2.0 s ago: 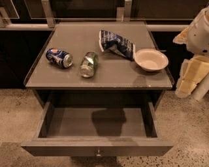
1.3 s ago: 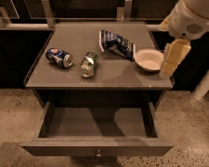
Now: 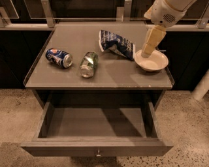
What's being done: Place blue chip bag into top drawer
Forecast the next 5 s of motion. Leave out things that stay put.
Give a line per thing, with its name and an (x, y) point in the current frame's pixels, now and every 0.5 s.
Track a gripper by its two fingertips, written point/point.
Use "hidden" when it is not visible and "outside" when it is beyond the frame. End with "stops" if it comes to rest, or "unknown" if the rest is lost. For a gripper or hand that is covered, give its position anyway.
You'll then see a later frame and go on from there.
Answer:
blue chip bag: (117, 45) (117, 45) (117, 45) (117, 45) (117, 45) (117, 44) (117, 42) (116, 38) (114, 34) (115, 31) (120, 28)
robot gripper: (145, 56)/(145, 16) (139, 48)/(142, 12) (130, 45)/(134, 13) (121, 48)/(126, 21) (116, 53)/(121, 30) (115, 51)/(118, 33) (115, 47)/(118, 37) (114, 43)/(117, 32) (113, 38)/(115, 28) (114, 35)/(116, 24) (119, 33)/(121, 20)

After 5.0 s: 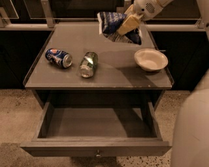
blue chip bag: (120, 28) (123, 31) (122, 37) (124, 44) (127, 50) (129, 74) (129, 96) (128, 101) (127, 106) (127, 112) (126, 121)
robot gripper: (119, 33)/(121, 20) (122, 36)/(125, 22) (120, 42)/(123, 28) (122, 48)/(125, 35) (123, 55)/(127, 42) (125, 79)/(129, 66) (126, 99)/(130, 88) (125, 104)/(129, 94) (124, 109)/(128, 99) (124, 115)/(127, 106) (123, 122)/(127, 115)

